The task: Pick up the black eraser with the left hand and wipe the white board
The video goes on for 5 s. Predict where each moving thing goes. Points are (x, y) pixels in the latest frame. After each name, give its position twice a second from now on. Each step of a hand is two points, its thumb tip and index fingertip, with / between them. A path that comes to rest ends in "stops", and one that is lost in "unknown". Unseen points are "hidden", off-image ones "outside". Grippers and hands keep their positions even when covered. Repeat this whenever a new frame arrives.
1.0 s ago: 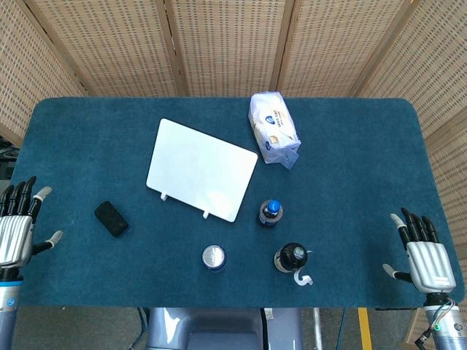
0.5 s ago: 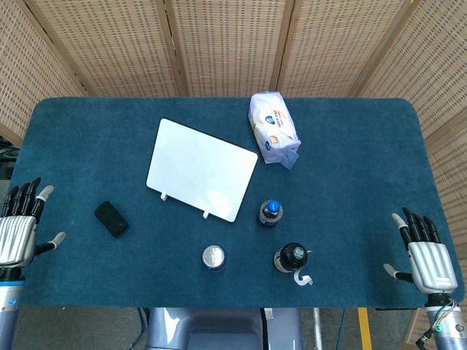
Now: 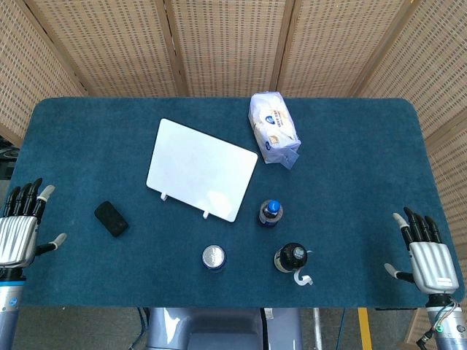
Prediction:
black eraser: (112, 219) (112, 219) (112, 219) (112, 219) (112, 219) (112, 219) (112, 219) (112, 219) (113, 218) (114, 215) (118, 198)
left robot hand: (65, 236)/(53, 187) (71, 236)/(63, 187) (76, 234)/(80, 186) (82, 233)/(94, 198) (97, 227)/(113, 196) (103, 227)/(121, 198) (104, 230)/(124, 202) (107, 230)/(125, 205) (108, 230)/(124, 209) (109, 227)/(123, 206) (114, 210)/(126, 188)
right robot hand: (385, 265)/(394, 214) (388, 263)/(398, 213) (387, 260)/(399, 211) (386, 260)/(397, 211) (390, 258)/(403, 208) stops

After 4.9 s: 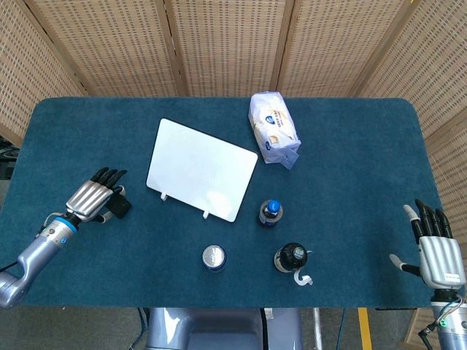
black eraser: (115, 202) (130, 182) (156, 161) (165, 155) (171, 152) (175, 152) stops
left robot hand: (111, 214)/(123, 192) (126, 194)/(136, 171) (151, 174)/(159, 149) (159, 168)/(167, 143) (167, 165)/(174, 140) (170, 165)/(177, 140) (172, 166)/(179, 142) stops

